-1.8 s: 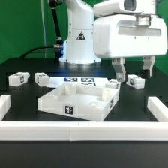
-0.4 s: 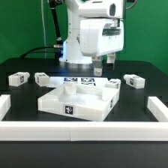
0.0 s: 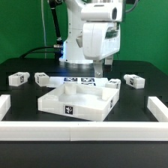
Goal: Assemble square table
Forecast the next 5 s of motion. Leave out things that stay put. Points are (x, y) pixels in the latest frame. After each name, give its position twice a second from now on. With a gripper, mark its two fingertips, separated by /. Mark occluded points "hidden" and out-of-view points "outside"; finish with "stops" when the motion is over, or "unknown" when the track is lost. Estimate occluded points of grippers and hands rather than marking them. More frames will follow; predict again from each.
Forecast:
white square tabletop: (80, 101) (80, 101) (80, 101) (79, 102) (79, 102) (81, 103) (88, 105) (101, 107) (117, 109) (123, 111) (123, 112)
gripper: (101, 76)/(107, 71) (85, 84)/(91, 78) (85, 89)/(92, 82) (86, 98)/(92, 90) (88, 95)/(90, 93) (89, 94)/(89, 93) (95, 95)/(95, 95) (102, 97)/(102, 96) (111, 99)/(111, 98) (116, 102)/(115, 101) (115, 104)/(113, 100)

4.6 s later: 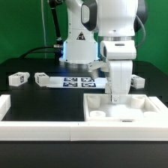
gripper: (115, 102)/(114, 102) (115, 104)/(113, 100) (116, 106)/(112, 98) (116, 106)/(112, 98) (125, 87)/(127, 81) (130, 82)/(141, 77) (143, 80)/(160, 76) (147, 78)/(163, 75) (133, 75)/(148, 72) (136, 78)/(152, 76) (135, 81)/(151, 78)

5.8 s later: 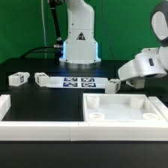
white table leg: (135, 81) (134, 81) (135, 71) (135, 61) (140, 54) (146, 48) (153, 53) (157, 59) (154, 67) (155, 81) (156, 88)
gripper: (131, 81)/(141, 79) (133, 80)/(140, 80) (133, 70)/(140, 69) (134, 57)/(141, 56) (136, 48)/(145, 47) (141, 41)/(152, 40) (141, 50)/(151, 50) (147, 50)/(159, 51) (142, 57)/(154, 58) (146, 74)/(158, 74) (151, 82)/(162, 81)

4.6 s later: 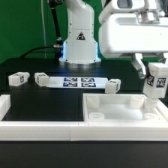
white table leg: (155, 84) (157, 90) (156, 93) (155, 95) (154, 98) (154, 102) stops
gripper: (149, 78)/(161, 77) (150, 83)/(162, 82) (151, 87)/(162, 86) (149, 88)/(161, 87) (147, 90)/(159, 89) (147, 94)/(159, 93) (143, 94)/(164, 93) (141, 95)/(166, 93) (142, 93)/outside (146, 95)/outside (140, 97)/(166, 90)

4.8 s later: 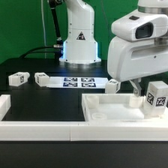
gripper: (143, 95)/outside (141, 98)/outside (149, 96)/(163, 94) (151, 93)/(165, 95) (154, 94)/(166, 97) (147, 92)/outside (143, 94)/outside (145, 97)/outside (152, 95)/(165, 93) (148, 94)/(163, 95) (147, 94)/(161, 96)

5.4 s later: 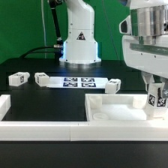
gripper: (154, 93)/(162, 96) (153, 92)/(166, 98) (148, 92)/outside (146, 98)/outside (152, 98)/(166, 99) (151, 97)/(164, 100) (154, 98)/(162, 101) (148, 97)/outside (143, 99)/outside (147, 100)/outside (151, 99)/(166, 100)

